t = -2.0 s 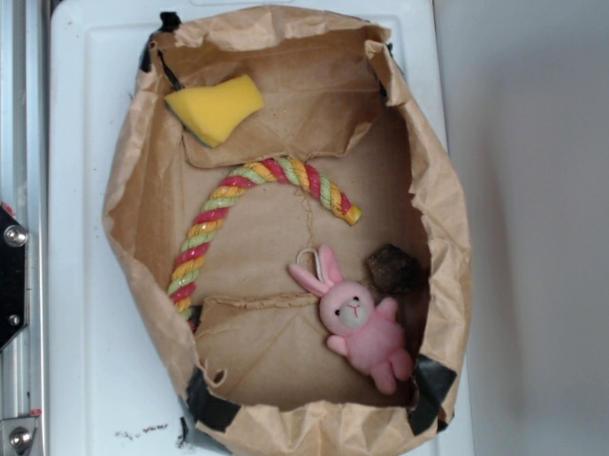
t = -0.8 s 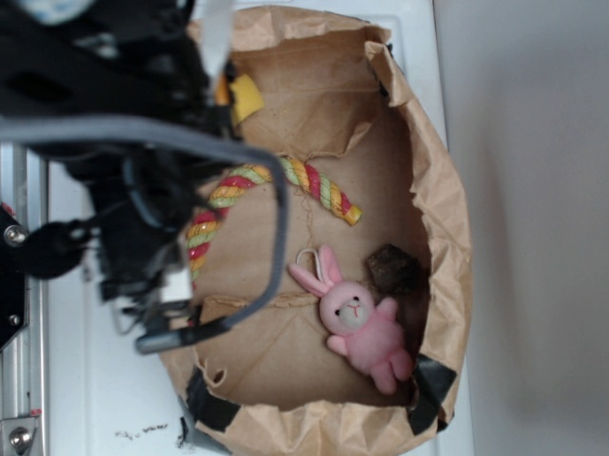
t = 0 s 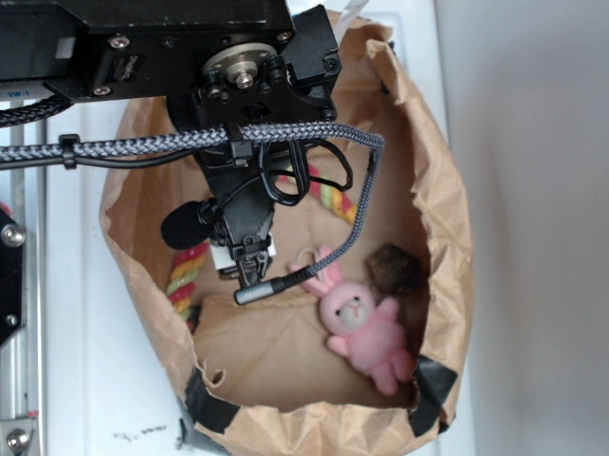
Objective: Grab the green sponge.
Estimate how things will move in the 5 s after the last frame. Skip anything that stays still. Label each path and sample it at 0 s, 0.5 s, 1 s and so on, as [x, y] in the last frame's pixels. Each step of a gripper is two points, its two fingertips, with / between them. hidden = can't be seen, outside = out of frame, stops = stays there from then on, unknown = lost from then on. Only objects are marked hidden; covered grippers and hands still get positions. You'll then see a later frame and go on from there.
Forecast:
black robot gripper: [245, 237]/[219, 109] [254, 233]/[225, 107] [295, 223]/[262, 107] [323, 206]/[290, 100] [314, 184]/[284, 84] [284, 179]/[259, 82] [276, 182]/[253, 87] [277, 179]/[255, 85] [278, 179]/[257, 85] [273, 180]/[255, 87] [265, 180]/[252, 87]

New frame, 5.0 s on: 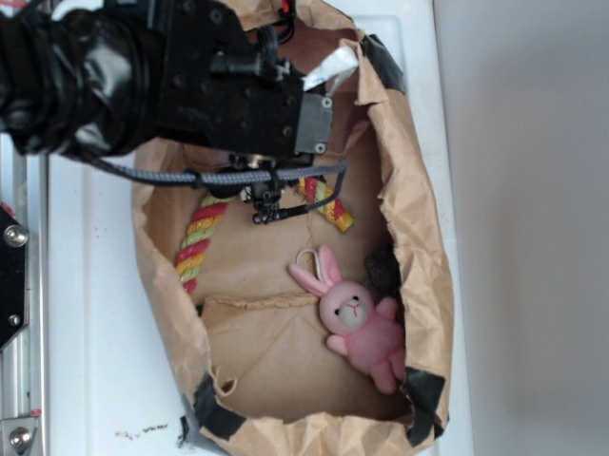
black robot gripper: [265, 180]/[252, 87] [262, 179]/[248, 86] [211, 197]/[197, 93] [198, 212]/[185, 101] [219, 198]/[206, 95] [211, 195]/[199, 93] [211, 192]/[200, 91] [214, 195]/[201, 93] [202, 199]/[189, 89] [202, 186]/[189, 76] [216, 174]/[203, 73]

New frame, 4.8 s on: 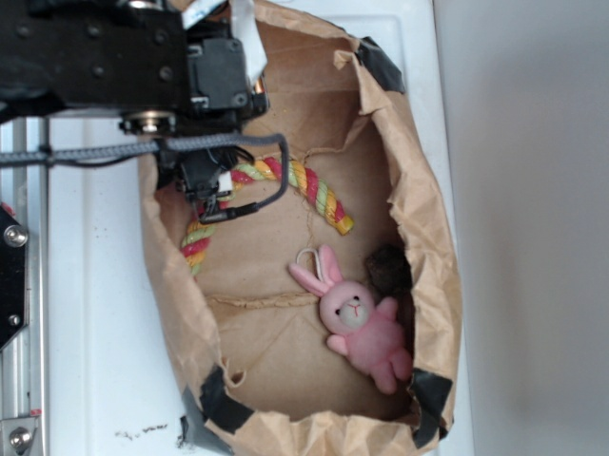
black robot gripper: [213, 175]/[200, 72] [221, 174]/[208, 74] [228, 173]/[216, 75] [233, 168]/[222, 90] [235, 160]/[227, 114] [235, 156]/[229, 124] [234, 154]/[228, 125] [200, 150]/[194, 117] [218, 162]/[212, 126] [234, 189]/[225, 132] [225, 194]/[214, 115]

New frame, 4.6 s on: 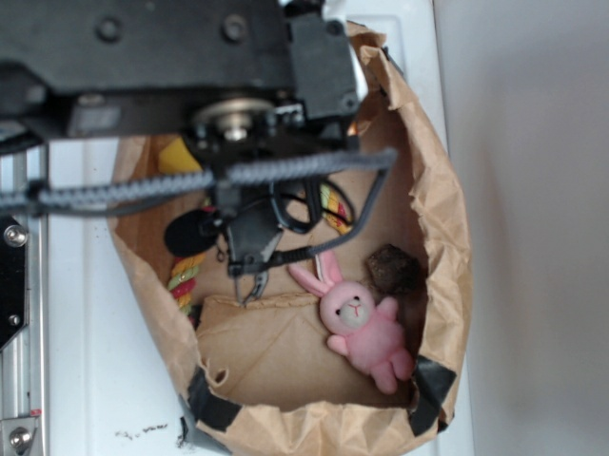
yellow and green sponge: [211, 148] hidden hidden hidden [212, 139] [216, 150] [218, 155] [218, 157] [215, 150] [211, 141] [206, 132]
black robot gripper: [237, 197]/[227, 133] [222, 193]/[211, 110] [207, 190]/[195, 87] [202, 194]/[190, 84] [219, 198]/[207, 93] [231, 201]/[220, 103] [230, 182]/[223, 127] [228, 173]/[224, 140] [224, 166]/[219, 133] [218, 157]/[212, 123] [212, 149]/[205, 114]

